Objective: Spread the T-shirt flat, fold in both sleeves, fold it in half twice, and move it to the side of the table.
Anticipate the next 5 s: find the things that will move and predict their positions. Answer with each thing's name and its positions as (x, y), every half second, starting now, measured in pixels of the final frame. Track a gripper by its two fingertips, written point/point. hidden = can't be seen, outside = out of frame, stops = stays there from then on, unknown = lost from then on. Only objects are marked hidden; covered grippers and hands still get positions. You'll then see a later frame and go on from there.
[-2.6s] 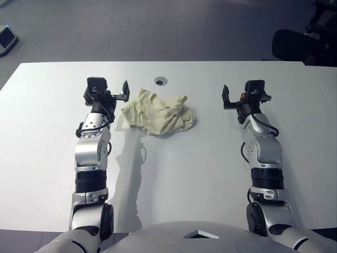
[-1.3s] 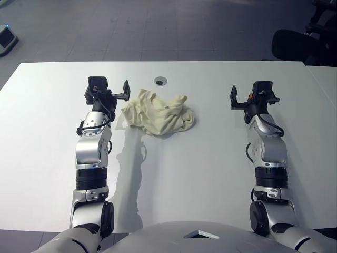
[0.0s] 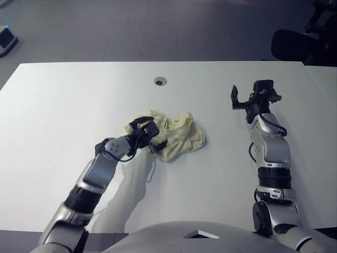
pale yellow T-shirt: (167, 136) (165, 144) (163, 150) (163, 150) (162, 149) (161, 147) (161, 145) (161, 145) (162, 141) (168, 121) (172, 92)
left gripper: (167, 141)/(153, 118) (165, 135)/(158, 110) (161, 132)/(161, 108) (156, 135)/(158, 122) (155, 130)/(155, 123) (151, 119)/(150, 114) (153, 116)/(151, 110) (153, 118)/(152, 112) (152, 113)/(151, 107) (151, 82)/(149, 77) (149, 53)/(148, 49)
right gripper: (234, 85)/(271, 85) (240, 88)/(277, 89) (244, 90)/(282, 92) (243, 90)/(281, 92) (234, 95)/(268, 89) (215, 105)/(239, 84) (197, 142)/(200, 113) (192, 142)/(189, 122) (193, 130)/(190, 122) (207, 83)/(207, 79) (216, 54)/(216, 51)

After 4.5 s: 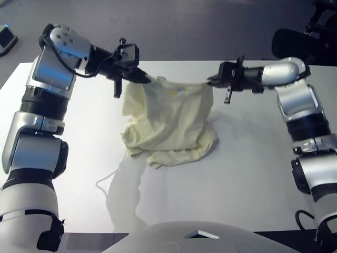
pale yellow T-shirt: (168, 121) (172, 92) (176, 63) (177, 47) (173, 87) (175, 125) (171, 139) (171, 142) stops
left gripper: (151, 82)/(149, 77) (149, 53)/(148, 49) (147, 25)/(148, 22) (145, 12)/(145, 9) (147, 81)/(146, 76) (152, 154)/(150, 150) (146, 173)/(144, 165) (145, 158)/(141, 141) (147, 150)/(140, 126) (149, 152)/(142, 127) (150, 153)/(143, 128)
right gripper: (207, 83)/(207, 79) (216, 54)/(216, 51) (225, 24)/(226, 23) (227, 13)/(229, 11) (214, 86)/(215, 81) (214, 154)/(214, 149) (209, 168)/(213, 160) (201, 145)/(211, 134) (195, 132)/(207, 123) (197, 132)/(203, 128) (199, 132)/(202, 129)

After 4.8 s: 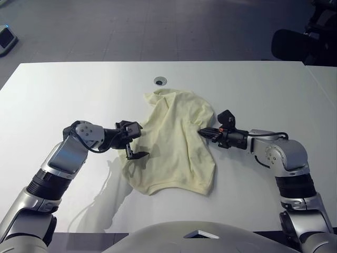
pale yellow T-shirt: (170, 144) (170, 144) (170, 144) (170, 144) (170, 144) (174, 145) (177, 147) stops
right gripper: (197, 132)/(200, 130) (200, 131)/(206, 127) (203, 131)/(210, 126) (204, 132)/(208, 128) (204, 132)/(207, 130) (221, 133)/(224, 132) (228, 141)/(230, 139) (225, 142)/(230, 138) (222, 143)/(231, 138) (223, 142)/(229, 138) (227, 141)/(229, 139)

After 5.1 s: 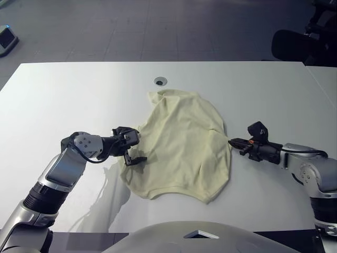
pale yellow T-shirt: (177, 147) (181, 149) (184, 152) (175, 154) (166, 155) stops
left gripper: (147, 158)/(140, 132) (147, 159)/(140, 131) (146, 159)/(139, 132) (138, 154)/(132, 127) (131, 150)/(126, 122) (150, 142)/(146, 113) (171, 142)/(167, 115) (168, 148)/(166, 121) stops
right gripper: (228, 142)/(231, 140) (245, 154)/(247, 152) (253, 168)/(256, 166) (231, 139)/(243, 130) (209, 111)/(230, 93) (200, 115)/(217, 94) (199, 117)/(213, 96) (211, 116)/(226, 94) (217, 133)/(231, 111) (208, 117)/(223, 97) (209, 134)/(222, 112)

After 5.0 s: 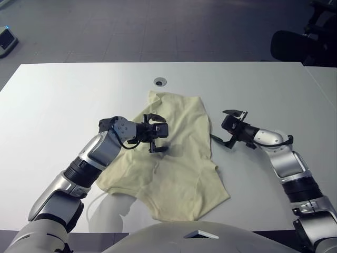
right gripper: (209, 134)/(222, 112) (204, 121)/(217, 99) (200, 117)/(213, 100) (197, 115)/(209, 104) (193, 112)/(206, 109) (195, 112)/(204, 109) (190, 111)/(195, 109) (180, 122)/(182, 119) (176, 114)/(184, 106) (176, 110)/(191, 102) (177, 115)/(189, 110)

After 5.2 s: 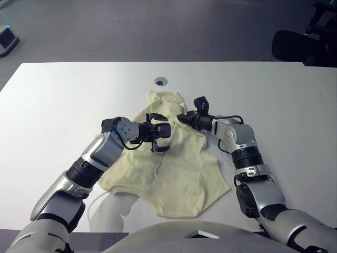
pale yellow T-shirt: (165, 159) (165, 159) (166, 157) (167, 154) (168, 153) (168, 153) (172, 154) (177, 156) (181, 158) stops
left gripper: (170, 147)/(168, 120) (171, 147)/(168, 120) (171, 147)/(168, 120) (168, 142)/(163, 115) (164, 134)/(155, 108) (159, 127)/(146, 102) (147, 133)/(131, 113) (134, 143)/(115, 129) (124, 150)/(105, 142) (123, 149)/(112, 144) (118, 149)/(111, 145)
right gripper: (177, 116)/(185, 113) (181, 113)/(184, 111) (193, 103)/(197, 101) (205, 102)/(211, 98) (211, 112)/(221, 102) (218, 122)/(232, 107) (220, 131)/(234, 109) (222, 139)/(235, 112) (222, 142)/(235, 110) (219, 129)/(237, 98) (221, 127)/(239, 98)

